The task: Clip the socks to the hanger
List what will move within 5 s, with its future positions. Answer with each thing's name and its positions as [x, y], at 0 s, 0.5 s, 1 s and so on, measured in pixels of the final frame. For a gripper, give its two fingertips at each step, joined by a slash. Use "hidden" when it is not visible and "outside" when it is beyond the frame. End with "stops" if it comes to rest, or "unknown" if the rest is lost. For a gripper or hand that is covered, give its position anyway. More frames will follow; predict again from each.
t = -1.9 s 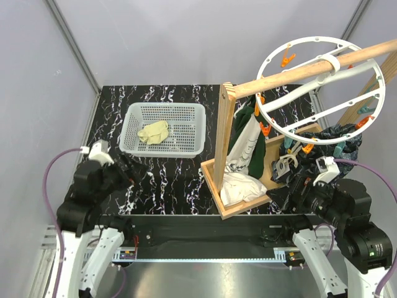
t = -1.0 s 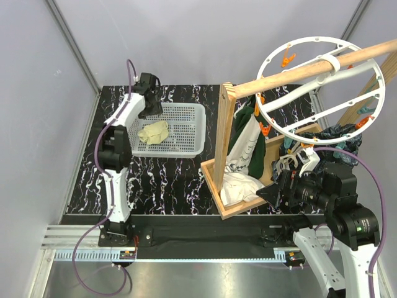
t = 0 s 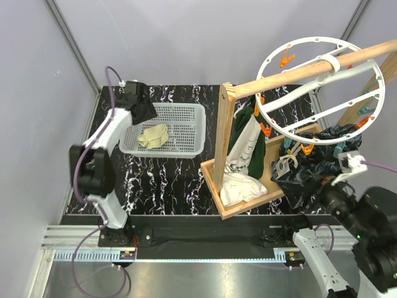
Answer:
white round clip hanger: [321, 90] [321, 90] [321, 89] [319, 86] [318, 84] [314, 82] [312, 80] stops
orange clip: [307, 148] [307, 148] [306, 147] hidden hidden [295, 147] [292, 148] stops
teal clip: [288, 142] [288, 142] [288, 142] [285, 135] [284, 136] [281, 135] [279, 134] stops
robot's left gripper: [143, 121]/[154, 116] [174, 144]/[182, 144] [225, 177]/[231, 183] [256, 173]/[264, 181] [260, 167]/[269, 175] [257, 166]/[268, 176] [262, 155]/[274, 164] [236, 161]/[244, 173] [146, 138]/[164, 137] [129, 128]/[147, 115] [140, 137]/[152, 126]
robot's right gripper: [282, 180]/[303, 176] [299, 158]/[318, 159] [298, 150]/[319, 152] [295, 141]/[314, 142] [295, 140]/[309, 140] [303, 137]/[303, 137] [298, 139]/[298, 139] stops

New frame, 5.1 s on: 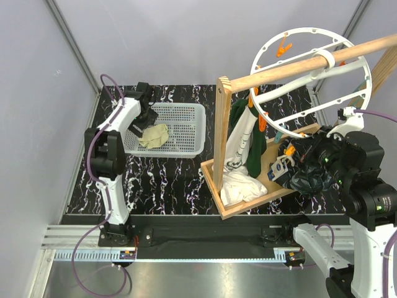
pale yellow sock: [154, 133] [154, 133] [152, 132] [149, 119] [161, 142] [182, 194] [233, 206] [257, 185] [265, 175] [267, 176] [269, 175]
white round clip hanger: [311, 83] [311, 83] [311, 83] [311, 83] [309, 83] [306, 84] [303, 86] [301, 89] [300, 89] [298, 89] [294, 89]
orange clip: [290, 150] [290, 150] [289, 150] [289, 150] [287, 150] [284, 151] [282, 153] [280, 156] [277, 157] [276, 158] [274, 159]
teal clip: [278, 136] [278, 136] [277, 136] [277, 136] [275, 135] [273, 134] [271, 135] [269, 137] [267, 138] [266, 138] [264, 139]
robot's left gripper: [141, 137]/[151, 125] [139, 142]/[146, 133] [140, 133]/[140, 133] [142, 107]/[142, 107] [169, 128]/[169, 128] [179, 193]/[179, 193] [233, 201]/[233, 201] [256, 181]/[256, 181] [261, 174]/[261, 174] [264, 175]/[264, 175] [267, 173]/[267, 173]
robot's right gripper: [297, 142]/[297, 142] [296, 142]/[296, 142] [295, 142]/[295, 142] [295, 141]/[295, 141] [293, 142]/[293, 142] [288, 143]/[288, 143] [286, 144]/[286, 144] [284, 147]/[284, 147] [282, 148]/[282, 148] [280, 148]/[280, 148] [278, 150]/[278, 150]

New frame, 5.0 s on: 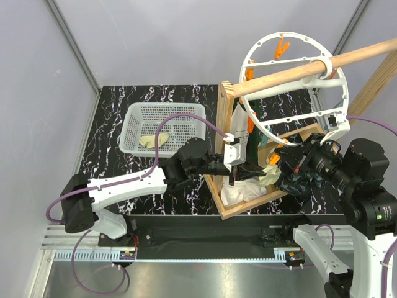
pale yellow sock: [269, 175] [270, 174] [266, 170] [266, 169] [266, 168] [266, 168] [267, 170] [266, 169] [267, 167] [271, 164] [266, 163]
wooden stand with tray base: [296, 127] [296, 127] [296, 127] [296, 127] [296, 126] [295, 126] [295, 125] [295, 125] [294, 125] [294, 124] [284, 124]
orange clip: [274, 159] [274, 159] [274, 159] [274, 159] [274, 159] [274, 159] [275, 158] [274, 158] [277, 154] [283, 145] [276, 146]
robot's left gripper: [267, 173]/[267, 173] [267, 170]/[267, 170] [264, 164]/[264, 164] [267, 162]/[267, 162] [267, 158]/[267, 158] [266, 160]/[266, 160] [266, 161]/[266, 162] [266, 161]/[266, 161] [266, 160]/[266, 160] [262, 152]/[267, 167] [240, 157]/[246, 177]
robot's right gripper: [278, 150]/[278, 150] [278, 150]/[278, 150] [278, 150]/[278, 150] [278, 150]/[278, 150] [278, 150]/[278, 150] [279, 149]/[279, 149] [279, 149]/[279, 149] [278, 148]/[278, 148] [274, 151]/[281, 150] [267, 160]/[284, 159] [272, 168]/[280, 166]

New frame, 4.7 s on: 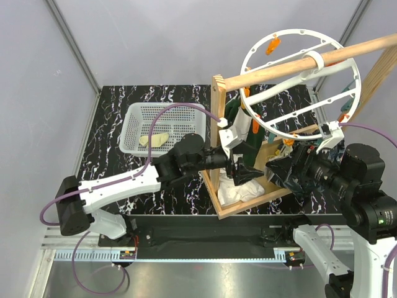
pale yellow sock: [277, 160] [256, 166] [262, 164] [260, 166] [260, 164] [270, 152] [275, 153] [282, 155] [287, 155] [288, 154] [284, 154]
white round clip hanger: [301, 84] [281, 90] [280, 89] [280, 88] [280, 87] [302, 82] [308, 82] [311, 82] stops
wooden stand with tray base: [292, 124] [277, 124] [275, 124] [275, 124] [275, 123] [291, 121] [296, 121] stops
orange clip: [288, 141] [264, 150] [269, 148] [268, 149] [267, 148] [278, 137] [285, 138] [291, 138] stops
teal clip: [272, 137] [246, 143] [251, 144] [251, 143] [251, 142] [262, 130] [269, 131] [275, 132] stops
robot's left gripper: [257, 150]/[264, 172] [229, 156]/[234, 177] [243, 177]/[240, 199] [188, 156]/[194, 172] [188, 156]/[199, 163] [208, 147]/[215, 152] [204, 151]/[218, 161] [208, 162]/[214, 175] [251, 155]/[260, 168] [262, 132]/[273, 143] [263, 129]/[275, 139]
robot's right gripper: [269, 163]/[285, 161] [270, 166]/[277, 164] [268, 159]/[277, 159] [268, 158]/[278, 158] [267, 162]/[280, 161] [270, 161]/[284, 161] [274, 161]/[289, 161] [275, 148]/[289, 148] [290, 144]/[299, 146] [295, 145]/[304, 147] [281, 151]/[289, 150]

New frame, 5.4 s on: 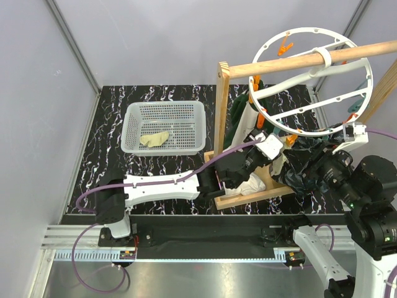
pale yellow sock: [281, 154] [284, 153] [283, 157] [285, 161] [285, 161] [286, 159] [286, 157] [287, 159] [288, 161] stops
teal clip: [276, 131] [277, 129] [278, 132] [281, 137] [279, 142] stops
robot's left gripper: [267, 130]/[278, 141] [273, 132]/[277, 136] [273, 135]/[276, 138] [277, 142]/[280, 145] [278, 146]/[281, 149] [277, 146]/[280, 148] [276, 144]/[279, 147] [277, 143]/[280, 146] [269, 144]/[282, 158] [225, 158]/[236, 176] [199, 167]/[213, 181]
robot's right gripper: [286, 150]/[294, 150] [287, 147]/[293, 148] [279, 145]/[281, 146] [283, 143]/[287, 145] [283, 138]/[290, 141] [282, 135]/[289, 138] [281, 132]/[287, 134] stops

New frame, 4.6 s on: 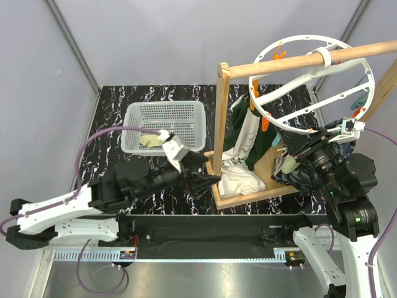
robot's left gripper: [209, 160]/[221, 177] [208, 166]/[221, 181] [251, 138]/[267, 156] [258, 135]/[273, 156] [272, 132]/[288, 153] [282, 139]/[284, 143] [279, 140]/[282, 143] [272, 131]/[288, 150] [257, 121]/[275, 142] [271, 135]/[282, 148] [276, 137]/[277, 139]
robot's right gripper: [283, 131]/[286, 132] [284, 131]/[287, 132] [287, 134]/[289, 136] [289, 135]/[289, 138] [289, 135]/[289, 138] [290, 135]/[291, 141] [287, 134]/[289, 142] [285, 132]/[285, 132] [284, 133]/[284, 133] [285, 133]/[285, 133] [285, 133]/[287, 138]

